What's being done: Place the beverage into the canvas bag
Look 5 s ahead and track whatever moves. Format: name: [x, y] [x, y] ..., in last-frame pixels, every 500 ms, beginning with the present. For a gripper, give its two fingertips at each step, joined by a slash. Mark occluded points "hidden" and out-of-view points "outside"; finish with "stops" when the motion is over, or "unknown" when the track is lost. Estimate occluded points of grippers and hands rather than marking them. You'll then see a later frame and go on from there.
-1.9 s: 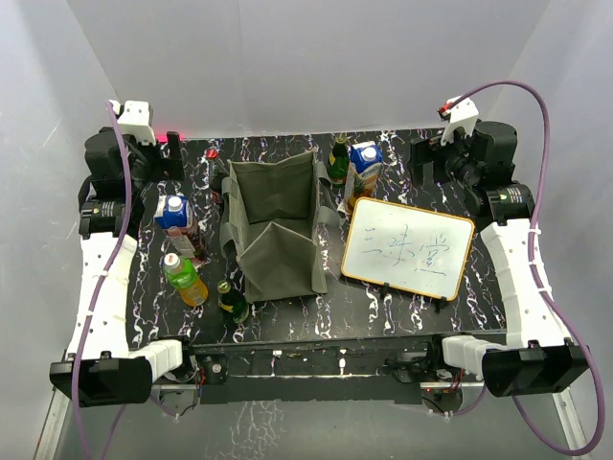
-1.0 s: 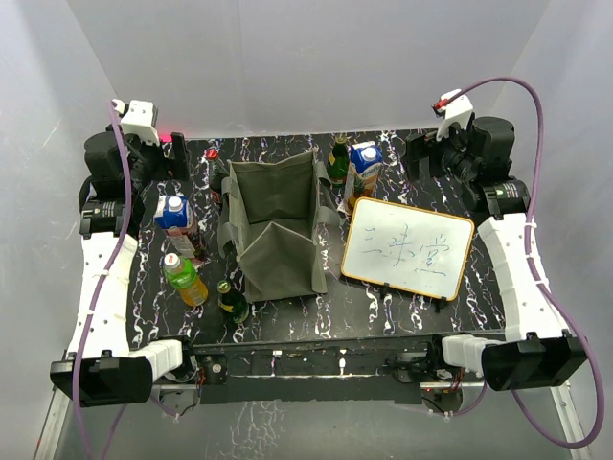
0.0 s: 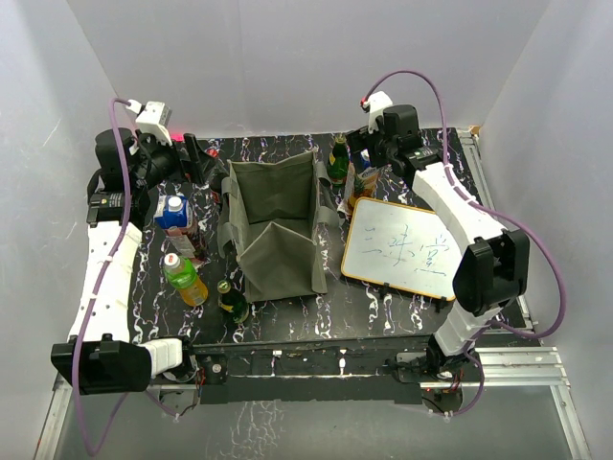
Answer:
orange juice carton: [362, 177] [362, 177] [362, 177] [364, 175] [358, 118] [332, 124] [307, 135] [300, 170] [294, 202] [296, 211] [303, 209]
robot's left gripper: [187, 154]/[216, 159] [191, 153]/[217, 158] [197, 161]/[222, 165] [213, 173]/[234, 176] [221, 176]/[237, 178] [232, 177]/[239, 178] [235, 178]/[239, 179] [237, 178]/[238, 179] [236, 180]/[236, 180] [238, 183]/[238, 183] [239, 185]/[239, 185]
robot's right gripper: [355, 158]/[385, 145] [353, 161]/[379, 151] [356, 160]/[371, 153] [357, 155]/[372, 148] [365, 95]/[383, 84] [353, 81]/[367, 67] [320, 98]/[325, 86] [287, 137]/[296, 126] [277, 194]/[284, 179] [280, 190]/[288, 176] [293, 193]/[303, 180]

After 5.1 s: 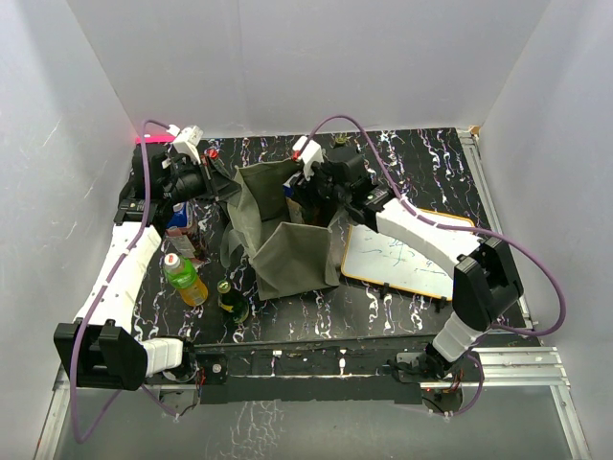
robot's left gripper: [240, 186]/[240, 186] [242, 186]/[242, 186] [243, 187]/[243, 187] [243, 185]/[243, 185] [244, 185]/[246, 185] [235, 174]/[252, 180] [193, 148]/[220, 151] [200, 155]/[221, 156] [212, 154]/[222, 156] stops
robot's right gripper: [294, 193]/[305, 180] [295, 191]/[308, 178] [290, 184]/[310, 164] [287, 180]/[308, 158] [282, 167]/[303, 142] [283, 176]/[298, 146] [293, 194]/[302, 161] [299, 188]/[309, 155] [303, 189]/[314, 157] [308, 188]/[320, 156] [310, 189]/[322, 157]

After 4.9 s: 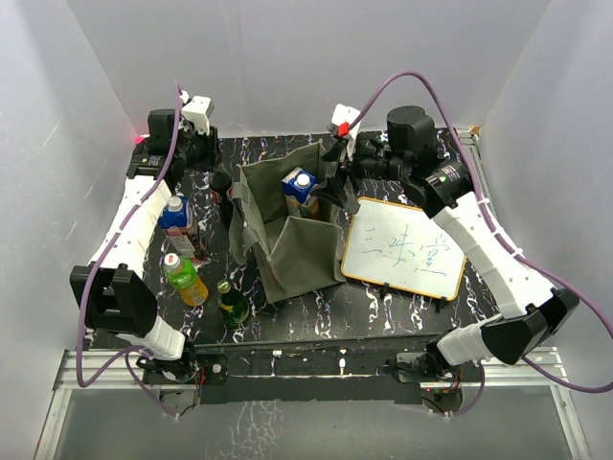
cola bottle: [221, 191] [215, 182] [196, 126] [204, 113] [235, 127] [254, 144] [260, 161] [264, 181] [270, 197] [271, 208] [271, 212]
robot's left gripper: [215, 156]/[222, 157] [209, 151]/[216, 153] [179, 70]/[189, 72] [179, 35]/[189, 38] [218, 41]/[224, 44] [240, 68]/[245, 69] [260, 92]/[264, 95] [267, 121]/[271, 125] [276, 150]/[279, 156] [276, 170]/[279, 176] [274, 181]/[276, 187]
robot's right gripper: [310, 190]/[321, 158] [318, 183]/[331, 152] [345, 175]/[362, 149] [367, 162]/[387, 139] [368, 165]/[388, 143] [369, 166]/[388, 145] [368, 171]/[387, 150] [367, 172]/[386, 151] [368, 173]/[387, 152] stops

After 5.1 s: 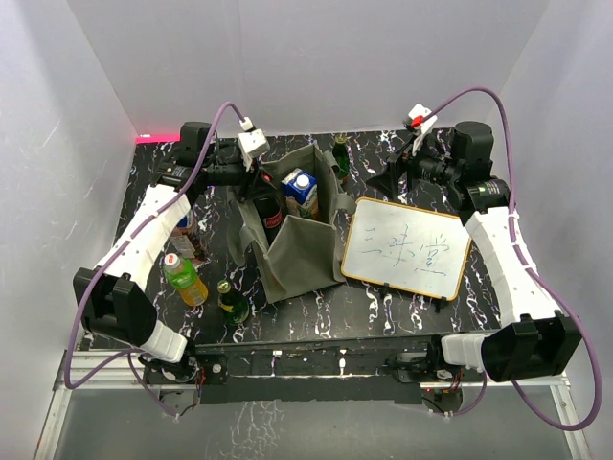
grape juice carton: [182, 229] [182, 229] [182, 229] [182, 229] [182, 229] [182, 229] [182, 229] [185, 228] [186, 204] [183, 135] [210, 111]
robot's left gripper: [274, 181]/[276, 187] [273, 182]/[275, 189] [268, 165]/[276, 185] [262, 146]/[274, 172] [184, 152]/[213, 173] [140, 187]/[179, 192] [157, 207]/[191, 210] [172, 215]/[188, 217] [176, 195]/[188, 196] [155, 119]/[169, 122] [177, 92]/[188, 96]
robot's right gripper: [367, 178]/[386, 157] [367, 179]/[386, 158] [367, 179]/[386, 158] [367, 180]/[385, 159] [369, 183]/[387, 163] [370, 184]/[389, 164] [370, 189]/[388, 169] [369, 191]/[387, 172] [368, 194]/[387, 176] [360, 184]/[373, 161] [302, 220]/[303, 192]

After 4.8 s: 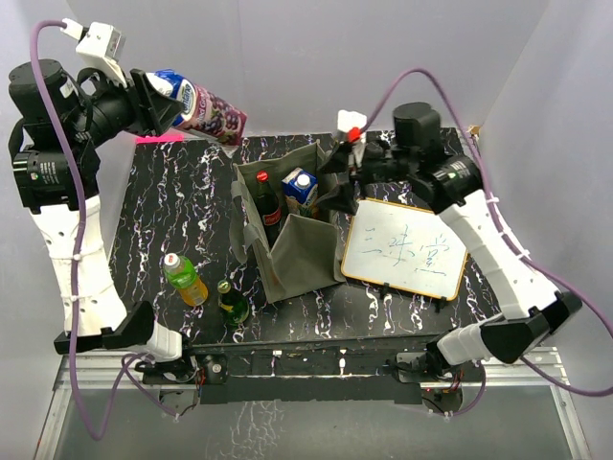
grape juice carton: [198, 109] [232, 115] [247, 145] [243, 173] [257, 202] [275, 212] [284, 227] [284, 232] stops
robot's left gripper: [166, 96]/[178, 100] [193, 87]/[201, 93] [214, 121]/[216, 127] [211, 146]/[218, 152] [238, 174]/[245, 182] [269, 188]/[274, 197] [280, 205]/[283, 215] [280, 210]/[283, 221] [279, 218]/[282, 229] [276, 215]/[280, 232] [272, 211]/[278, 233]
robot's right gripper: [314, 202]/[317, 172] [306, 232]/[306, 213] [312, 239]/[311, 237] stops

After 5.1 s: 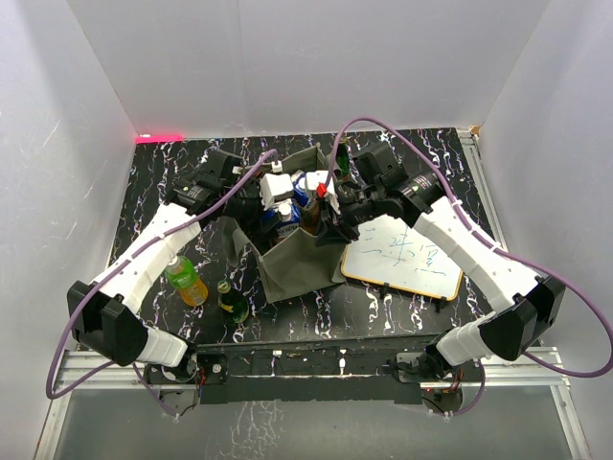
orange drink bottle with green label: [186, 281] [186, 281] [186, 281] [186, 281] [186, 281] [186, 281] [186, 281] [188, 278] [191, 259] [186, 199] [182, 147]
robot's left gripper: [271, 211]/[278, 234] [275, 200]/[282, 228] [283, 192]/[290, 219] [255, 168]/[267, 197] [171, 202]/[199, 222] [162, 247]/[190, 265] [163, 258]/[186, 270] [172, 261]/[180, 265] [174, 234]/[182, 238] [155, 159]/[165, 163] [159, 100]/[168, 105]
robot's right gripper: [313, 244]/[313, 240] [313, 246]/[312, 239] [314, 249]/[313, 238] [315, 251]/[312, 231] [313, 245]/[309, 212] [315, 246]/[311, 212] [316, 246]/[312, 212] [317, 248]/[313, 214] [320, 244]/[318, 210] [316, 241]/[315, 210] [307, 249]/[304, 223]

